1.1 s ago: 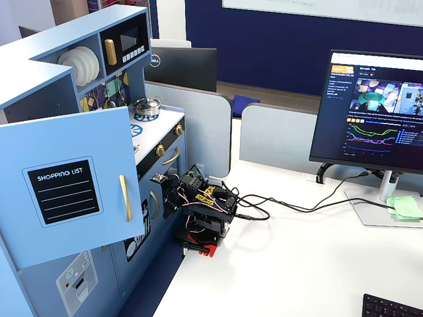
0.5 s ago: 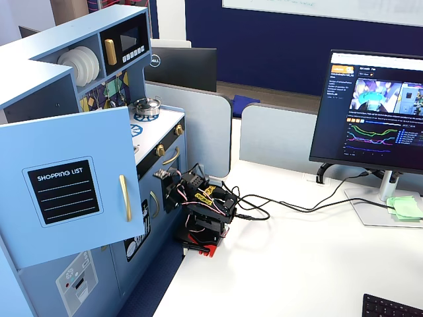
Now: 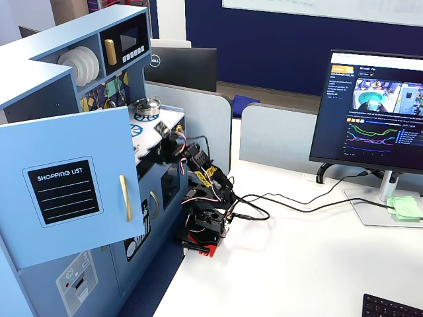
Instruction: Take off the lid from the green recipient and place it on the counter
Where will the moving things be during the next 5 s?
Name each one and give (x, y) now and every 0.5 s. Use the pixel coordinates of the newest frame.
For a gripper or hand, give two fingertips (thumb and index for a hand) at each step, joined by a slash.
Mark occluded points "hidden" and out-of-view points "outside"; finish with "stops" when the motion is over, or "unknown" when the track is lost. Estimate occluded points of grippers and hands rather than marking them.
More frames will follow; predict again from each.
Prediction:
green lid: hidden hidden hidden hidden hidden hidden hidden (130, 102) (138, 115) (140, 131) (141, 131)
black robot gripper: (138, 160)/(141, 157) (126, 140)/(131, 129) (115, 139)/(122, 128) (115, 140)/(121, 130) (115, 139)/(121, 130) (114, 138)/(119, 131) (117, 134)/(119, 130) (132, 116)/(135, 111) (144, 121)/(147, 116) (143, 135)/(148, 130) (142, 142)/(152, 136)
human hand: outside outside outside outside outside (422, 237)/(420, 240) (422, 240)/(420, 243) outside outside (414, 224)/(405, 247) outside

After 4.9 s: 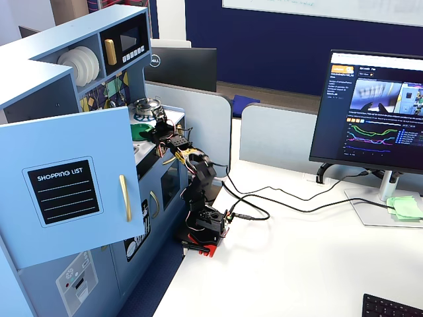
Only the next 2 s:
black robot gripper: (139, 134)/(151, 128) (150, 173)/(157, 169) (160, 213)/(163, 210) (162, 218)/(164, 216) (163, 216)/(165, 214)

